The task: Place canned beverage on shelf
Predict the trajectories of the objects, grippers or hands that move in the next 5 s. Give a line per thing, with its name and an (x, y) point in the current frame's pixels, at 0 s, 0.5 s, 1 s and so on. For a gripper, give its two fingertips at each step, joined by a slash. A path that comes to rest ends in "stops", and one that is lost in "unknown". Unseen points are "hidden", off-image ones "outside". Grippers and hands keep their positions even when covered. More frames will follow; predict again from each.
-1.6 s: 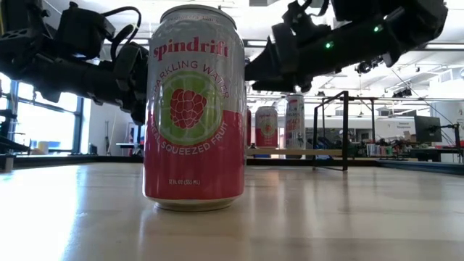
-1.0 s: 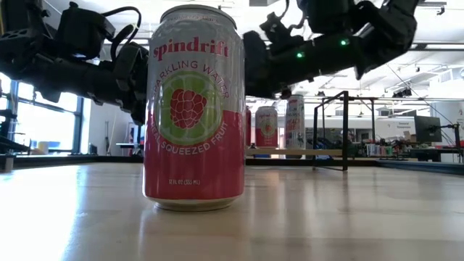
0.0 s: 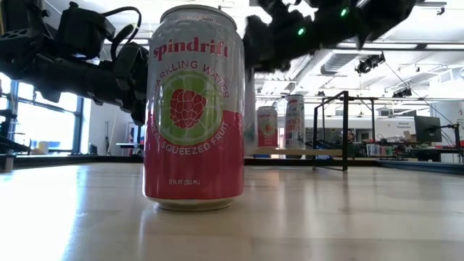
slim silver Diet Coke can: (239, 109) (266, 101) (294, 93) (301, 99) (295, 113) (293, 119) (297, 118) stops
robot's right gripper: (221, 63)/(232, 68) (280, 10)/(278, 16) (294, 46)/(291, 50) (284, 72)/(281, 76) (279, 88)/(277, 90) (278, 92)/(277, 94) (278, 94)/(279, 97) (279, 80)/(280, 82) (292, 69)/(293, 71) (296, 77)/(297, 77) (281, 78)/(281, 78)

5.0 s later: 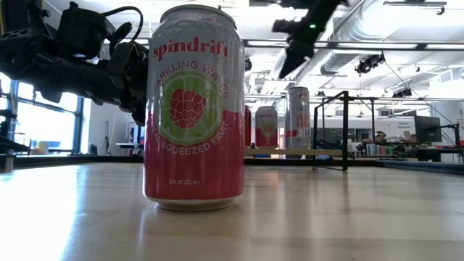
robot's left gripper: (187, 114)/(186, 93) (187, 113)/(186, 93) (187, 113)/(186, 93) (187, 114)/(186, 94) (187, 114)/(186, 94) (188, 111)/(183, 92) (196, 104)/(197, 84) (215, 74)/(215, 73) (173, 60)/(173, 60) (130, 64)/(130, 64) (148, 74)/(138, 59)
robot's right gripper: (281, 78)/(281, 78) (277, 90)/(277, 90) (285, 95)/(285, 95) (281, 91)/(281, 91) (287, 92)/(287, 92) (265, 55)/(265, 55) (288, 54)/(288, 54) (303, 52)/(303, 52) (329, 15)/(329, 15) (310, 10)/(286, 37) (235, 9)/(236, 57)

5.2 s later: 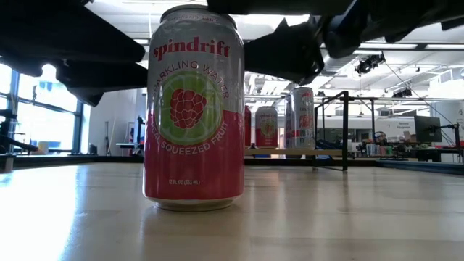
pink and white Spindrift can: (194, 109) (196, 111) (219, 89) (233, 68) (238, 91) (242, 113) (246, 119) (248, 121) (242, 123) stops
robot's left gripper: (155, 80)/(144, 58) (167, 84)/(163, 67) (155, 88)/(151, 75) (151, 91)/(146, 81) (150, 91)/(146, 83) (151, 91)/(148, 85) (151, 91)/(148, 85) (151, 91)/(148, 85) (150, 91)/(146, 84) (179, 93)/(179, 88) (217, 41)/(218, 39)
robot's right gripper: (221, 6)/(226, 59) (172, 24)/(192, 71) (182, 20)/(197, 51) (220, 16)/(220, 28) (228, 67)/(227, 71) (230, 92)/(230, 96) (232, 99)/(234, 100) (234, 103)/(239, 104) (234, 103)/(240, 105) (235, 83)/(241, 84) (273, 51)/(274, 51)

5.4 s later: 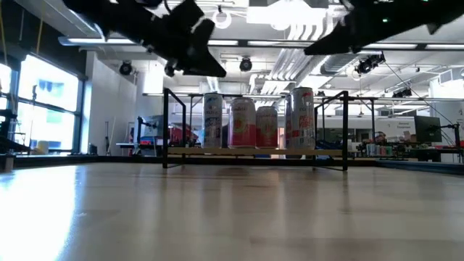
pink and white Spindrift can: (242, 123) (242, 123) (246, 123) (247, 123) (256, 123) (258, 123) (262, 124) (264, 124) (265, 124) (271, 124) (273, 124)
robot's left gripper: (225, 75)/(225, 75) (226, 108)/(226, 108) (233, 123)/(233, 123) (230, 120)/(230, 120) (242, 122)/(242, 122) (244, 119)/(244, 119) (249, 114)/(249, 114) (253, 108)/(253, 108) (248, 108)/(248, 108) (259, 115)/(259, 115) (255, 102)/(255, 102)
robot's right gripper: (303, 52)/(303, 52) (317, 43)/(317, 43) (318, 41)/(318, 41) stops

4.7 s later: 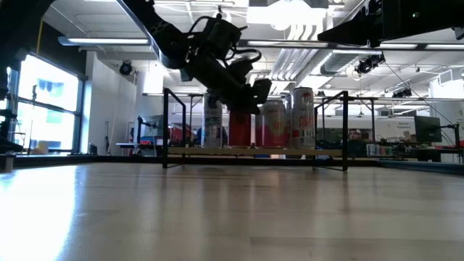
red Coca-Cola can: hidden hidden hidden hidden hidden hidden hidden hidden hidden (32, 119) (73, 124)
robot's left gripper: (258, 112)/(258, 112) (252, 93)/(252, 93) (173, 13)/(173, 13) outside outside outside outside outside outside outside/(20, 73) (67, 95)/(89, 88)

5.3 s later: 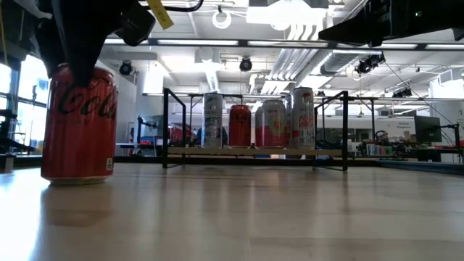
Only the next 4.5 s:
red Coca-Cola can: (80, 125) (81, 125) (82, 124) (99, 121) (160, 97) (207, 86) (223, 107) (232, 121) stops
robot's left gripper: (64, 96)/(82, 87) (85, 98)/(74, 88) (103, 99)/(78, 91) (102, 100)/(80, 92) (164, 82)/(157, 71) (202, 67)/(202, 59) (222, 91)/(221, 89) (229, 106)/(230, 106) stops

